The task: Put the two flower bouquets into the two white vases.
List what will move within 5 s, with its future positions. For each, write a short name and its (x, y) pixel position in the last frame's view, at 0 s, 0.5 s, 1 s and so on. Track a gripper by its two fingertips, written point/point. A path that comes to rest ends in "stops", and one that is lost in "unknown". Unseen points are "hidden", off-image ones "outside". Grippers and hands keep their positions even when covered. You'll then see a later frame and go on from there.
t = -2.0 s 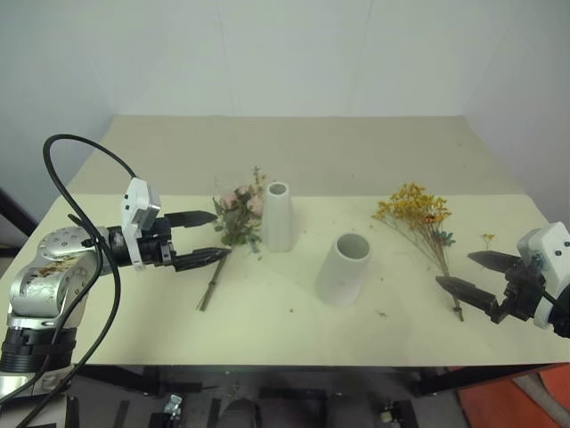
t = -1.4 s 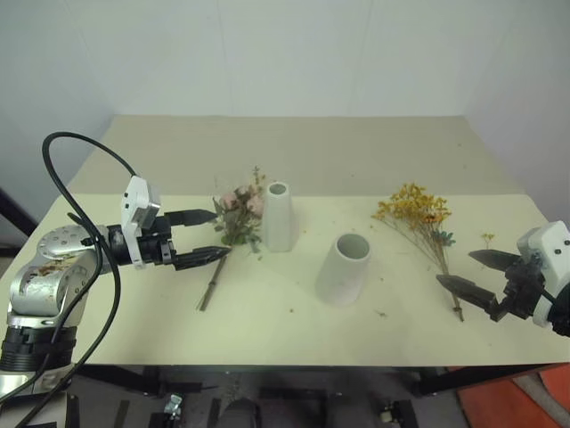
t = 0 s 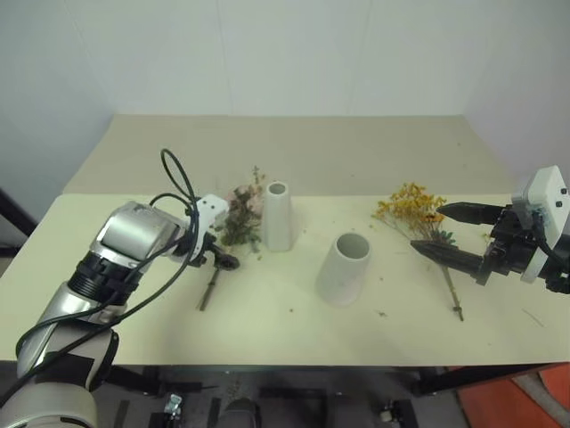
pink rose bouquet: (237, 225) (238, 224) (237, 199) (211, 105) (240, 49) (272, 49) (288, 50) (298, 51) (304, 55) (302, 62) (301, 76)
left gripper: (223, 251)/(239, 265) (220, 255)/(239, 263) (218, 232)/(225, 236) (205, 162)/(212, 166) (244, 105)/(251, 108) (278, 91)/(283, 95) (293, 92)/(298, 95) (300, 110)/(304, 113) (301, 126)/(306, 130) (297, 139)/(302, 144) (293, 157)/(298, 161)
right gripper: (436, 210)/(410, 243) (435, 210)/(410, 243) (434, 210)/(409, 243) (431, 208)/(406, 240) (427, 194)/(403, 226) (426, 194)/(401, 225) (427, 195)/(401, 226) (429, 196)/(403, 227) stops

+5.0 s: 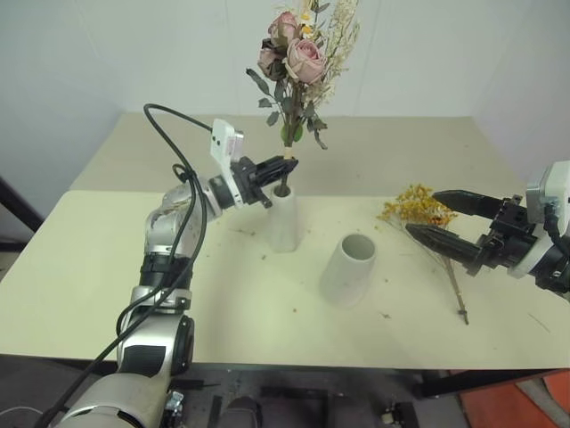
pink rose bouquet: (301, 76) (302, 112) (307, 136) (310, 135) (307, 134) (305, 134) (302, 133) stops
yellow flower bouquet: (428, 230) (428, 230) (428, 230) (428, 230) (428, 230) (428, 229) (425, 221) (421, 214) (501, 88) (488, 59) (436, 71)
left gripper: (293, 157)/(298, 161) (284, 163)/(298, 175) (274, 158)/(295, 179) (257, 172)/(264, 211) (282, 193)/(284, 233) (297, 206)/(297, 245) stops
right gripper: (432, 195)/(405, 226) (430, 196)/(403, 227) (428, 196)/(402, 227) (440, 205)/(412, 235) (443, 246)/(429, 260) (445, 274)/(440, 278) (445, 267)/(440, 271) (444, 259)/(440, 263) (464, 161)/(458, 165) (432, 141)/(426, 145) (387, 167)/(382, 170)

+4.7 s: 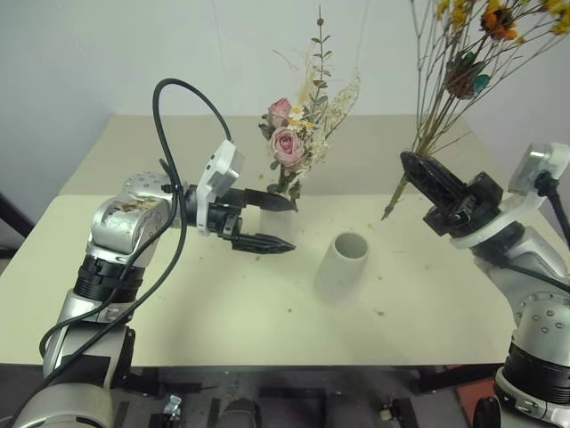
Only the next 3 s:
yellow flower bouquet: (465, 64) (416, 76) (378, 94) (361, 114) (349, 132) (350, 170) (355, 193)
right gripper: (405, 152)/(400, 155) (375, 177)/(370, 181) (356, 198)/(351, 202) (351, 210)/(346, 214) (347, 218)/(341, 222) (361, 219)/(349, 236) (382, 220)/(361, 244)

